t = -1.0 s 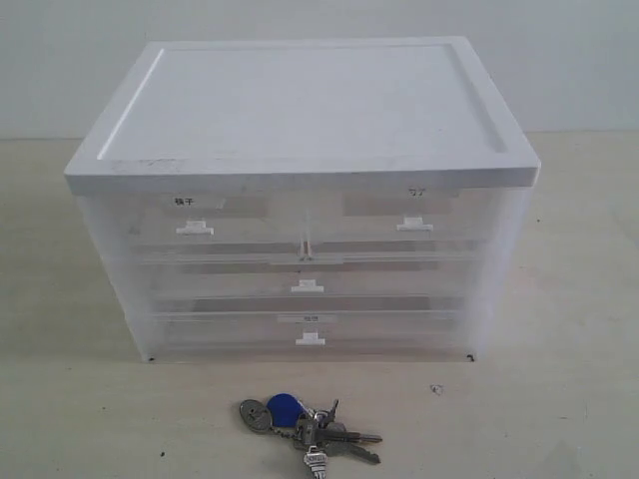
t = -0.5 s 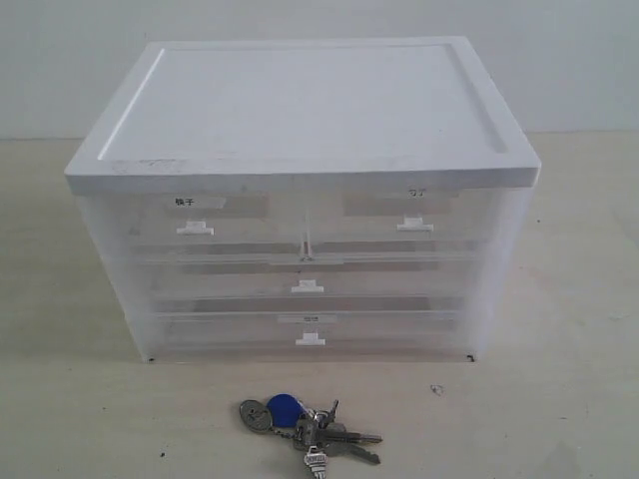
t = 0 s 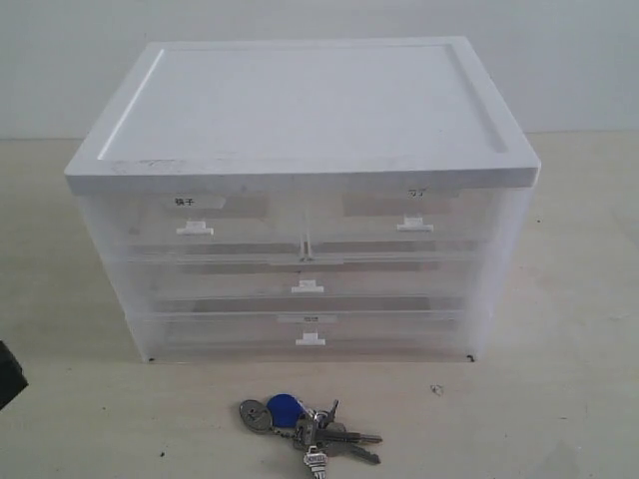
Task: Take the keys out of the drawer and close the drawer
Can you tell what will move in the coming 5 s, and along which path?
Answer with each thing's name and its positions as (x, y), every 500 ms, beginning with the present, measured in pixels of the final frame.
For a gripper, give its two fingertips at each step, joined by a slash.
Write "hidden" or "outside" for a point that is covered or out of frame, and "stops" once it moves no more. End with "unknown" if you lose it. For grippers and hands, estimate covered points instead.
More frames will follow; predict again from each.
robot's left gripper: (11, 361)/(13, 365) (76, 381)/(78, 386) (77, 385)/(79, 389) outside outside outside outside outside stops

